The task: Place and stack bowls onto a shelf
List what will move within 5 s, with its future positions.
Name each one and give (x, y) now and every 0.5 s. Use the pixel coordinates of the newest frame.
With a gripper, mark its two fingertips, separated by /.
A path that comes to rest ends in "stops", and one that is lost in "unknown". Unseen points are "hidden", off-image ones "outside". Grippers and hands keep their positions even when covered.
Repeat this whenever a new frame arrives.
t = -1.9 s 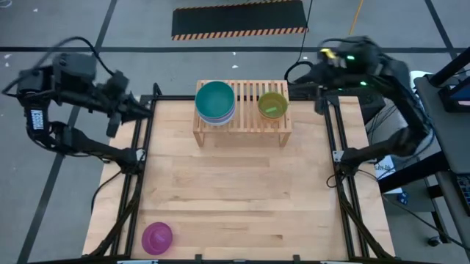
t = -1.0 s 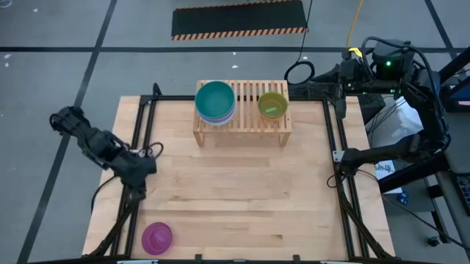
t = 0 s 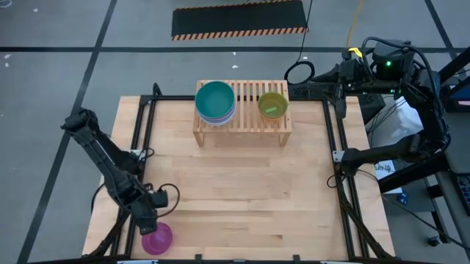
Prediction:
purple bowl: (157, 238) (157, 238) (157, 238) (157, 238) (158, 237) (168, 208) (178, 179) (197, 154) (227, 135) (247, 114) (248, 119)
robot's left gripper: (155, 215)/(156, 217) (156, 220)/(157, 223) (156, 221)/(157, 224) (159, 223)/(159, 226) (158, 225)/(158, 225) (161, 222)/(161, 222) (162, 178)/(162, 178) (189, 137)/(189, 138) (224, 119)/(224, 119) (244, 99)/(244, 99) (243, 106)/(243, 106)
robot's right gripper: (310, 87)/(311, 80) (310, 87)/(311, 80) (310, 87)/(311, 80) (310, 87)/(311, 80) (310, 87)/(311, 80) (310, 86)/(311, 80) (310, 86)/(311, 80) (329, 93)/(330, 86) (344, 103)/(345, 96) (344, 112)/(345, 105) (334, 118)/(334, 112)

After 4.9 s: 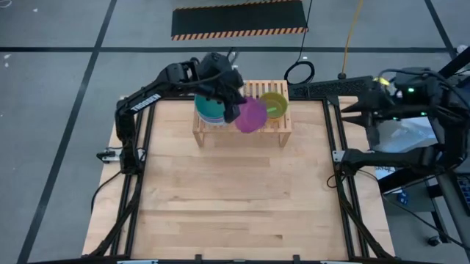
purple bowl: (250, 114) (240, 139) (235, 151) (237, 167) (241, 180) (247, 185) (254, 181) (259, 177) stops
robot's left gripper: (246, 100)/(246, 100) (238, 126)/(238, 126) (232, 139)/(232, 139) (232, 155)/(232, 155) (239, 170)/(239, 170) (247, 174)/(247, 174) (250, 166)/(250, 166) (250, 169)/(250, 169) (250, 170)/(250, 171) (250, 170)/(251, 171) (253, 167)/(254, 168)
robot's right gripper: (338, 117)/(338, 110) (314, 133)/(313, 128) (288, 155)/(285, 149) (276, 167)/(272, 162) (274, 175)/(271, 170) (277, 184)/(273, 179) (277, 186)/(273, 180) (275, 188)/(272, 183) (273, 186)/(270, 184) (273, 187)/(272, 187) (273, 187)/(273, 187)

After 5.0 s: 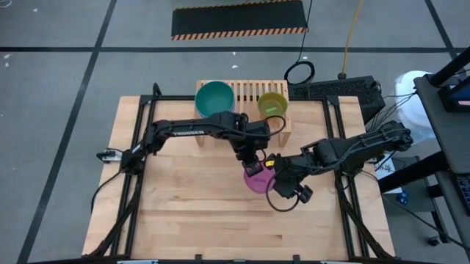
purple bowl: (260, 177) (262, 177) (264, 177) (264, 177) (264, 176) (267, 171) (271, 148) (275, 124) (275, 114) (273, 107) (272, 102)
robot's left gripper: (253, 167)/(254, 168) (257, 167)/(258, 168) (260, 164)/(260, 166) (259, 164)/(259, 165) (260, 166)/(260, 170) (258, 162)/(258, 167) (249, 155)/(248, 160) (231, 141)/(231, 147) (224, 140)/(224, 146) (220, 142)/(220, 147) (218, 142)/(218, 147)
robot's right gripper: (273, 187)/(273, 187) (274, 187)/(274, 187) (276, 188)/(276, 188) (276, 188)/(276, 188) (276, 187)/(276, 187) (278, 187)/(278, 187) (282, 181)/(282, 181) (281, 146)/(281, 146) (276, 116)/(276, 116) (274, 110)/(274, 110) (274, 112)/(274, 112)

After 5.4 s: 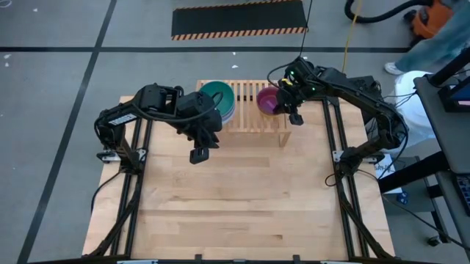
robot's left gripper: (218, 142)/(218, 148) (215, 141)/(215, 146) (208, 133)/(209, 138) (223, 114)/(225, 119) (223, 121)/(224, 126) (220, 115)/(221, 120) (184, 109)/(186, 114) (155, 106)/(157, 111) (140, 101)/(141, 106) (131, 105)/(132, 111) (114, 104)/(114, 110)
robot's right gripper: (274, 112)/(273, 110) (274, 108)/(273, 103) (274, 97)/(274, 91) (277, 99)/(276, 93) (277, 100)/(277, 94) (277, 100)/(277, 94) (279, 100)/(279, 94) (305, 91)/(306, 85) (328, 92)/(329, 85) (345, 100)/(347, 94) (371, 115)/(372, 109)

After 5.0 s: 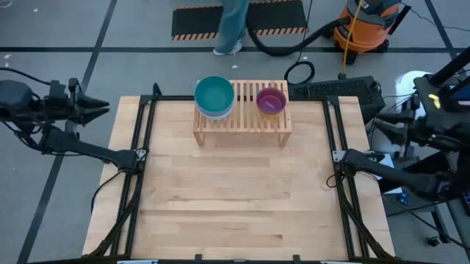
robot's left gripper: (114, 104)/(114, 110) (107, 106)/(107, 111) (105, 109)/(105, 114) (96, 111)/(96, 116) (78, 121)/(78, 126) (65, 132)/(65, 137) (67, 137)/(67, 143) (76, 135)/(76, 140) (113, 130)/(113, 136) (144, 134)/(144, 139) (156, 134)/(156, 139)
robot's right gripper: (371, 115)/(372, 109) (390, 126)/(391, 120) (399, 134)/(400, 129) (398, 140)/(399, 135) (390, 138)/(391, 134) (383, 136)/(384, 131) (381, 135)/(382, 130) (366, 130)/(367, 124) (335, 125)/(337, 120) (314, 128)/(315, 123) (304, 130)/(305, 126)

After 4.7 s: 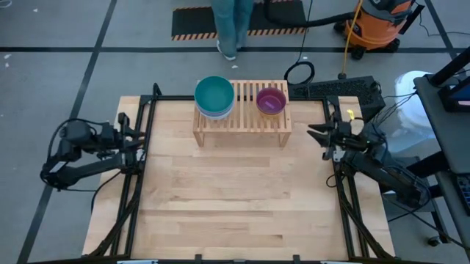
robot's left gripper: (151, 135)/(151, 140) (161, 135)/(161, 140) (172, 140)/(172, 144) (179, 143)/(179, 147) (184, 145)/(184, 149) stops
robot's right gripper: (309, 129)/(309, 125) (302, 131)/(303, 127) (298, 134)/(299, 130) stops

